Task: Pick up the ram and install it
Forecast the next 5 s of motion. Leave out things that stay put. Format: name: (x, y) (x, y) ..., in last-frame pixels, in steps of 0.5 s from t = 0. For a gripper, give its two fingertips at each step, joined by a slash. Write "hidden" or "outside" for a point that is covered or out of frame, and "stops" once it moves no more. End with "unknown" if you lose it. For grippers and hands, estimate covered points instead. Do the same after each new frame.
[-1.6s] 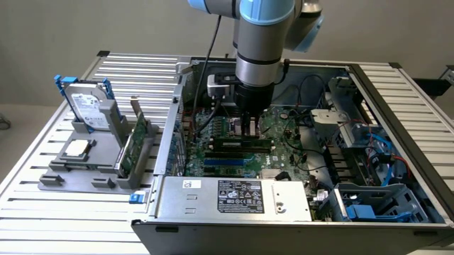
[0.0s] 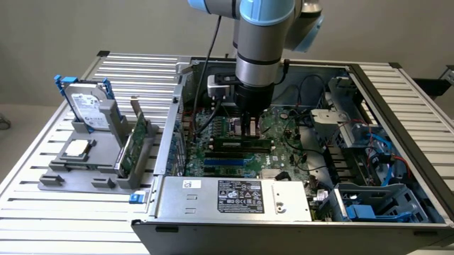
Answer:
gripper: (245, 144)/(245, 145) (245, 144)/(245, 145) (245, 144)/(246, 145) (245, 144)/(246, 145) (245, 145)/(245, 146) (245, 145)/(245, 146) (245, 144)/(246, 148) (245, 140)/(246, 149) stops

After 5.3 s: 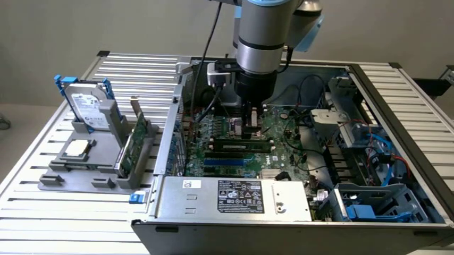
gripper: (246, 137)/(246, 137) (246, 137)/(246, 137) (246, 137)/(246, 137) (244, 137)/(244, 138) (240, 138)/(240, 138) (239, 138)/(239, 139) (239, 139)/(239, 139) stops

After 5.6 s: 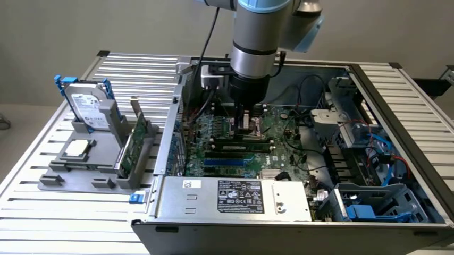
gripper: (238, 138)/(238, 138) (241, 135)/(241, 135) (247, 133)/(247, 133) stops

